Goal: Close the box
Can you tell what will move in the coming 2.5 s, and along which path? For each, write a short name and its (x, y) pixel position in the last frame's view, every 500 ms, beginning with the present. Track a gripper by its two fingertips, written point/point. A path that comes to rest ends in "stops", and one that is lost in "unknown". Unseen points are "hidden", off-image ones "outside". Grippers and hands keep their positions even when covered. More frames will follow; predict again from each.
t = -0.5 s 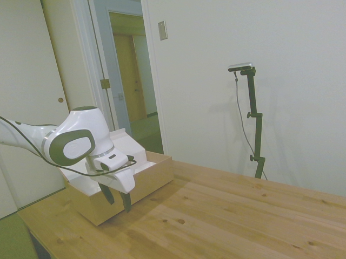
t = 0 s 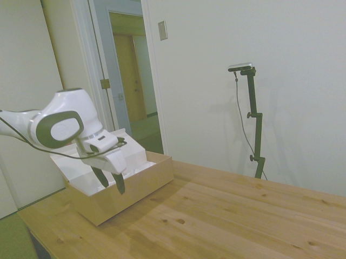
gripper: (122, 189)/(107, 183) (103, 141)/(86, 141) (89, 122)/(71, 125) (88, 124)/(72, 131) (87, 143)/(73, 152) (118, 122)/(103, 130)

